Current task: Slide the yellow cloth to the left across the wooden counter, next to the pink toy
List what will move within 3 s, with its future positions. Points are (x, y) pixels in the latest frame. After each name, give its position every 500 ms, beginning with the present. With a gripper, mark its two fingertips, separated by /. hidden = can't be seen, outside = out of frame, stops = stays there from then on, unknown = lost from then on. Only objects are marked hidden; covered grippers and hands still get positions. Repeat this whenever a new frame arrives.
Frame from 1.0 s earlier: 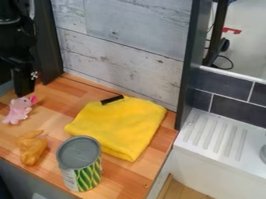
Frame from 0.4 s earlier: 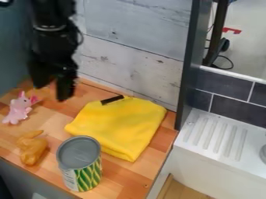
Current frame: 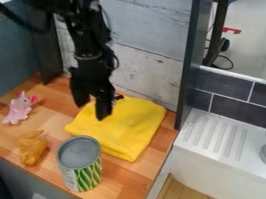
yellow cloth: (118, 126) (117, 126) (115, 126) (109, 118) (88, 108) (80, 104) (75, 103)
black robot gripper: (82, 106)/(103, 119) (100, 124)/(119, 139) (101, 132)/(120, 146) (97, 123)/(114, 136) (76, 112)/(94, 125) (67, 109)/(84, 121) (59, 99)/(78, 110)

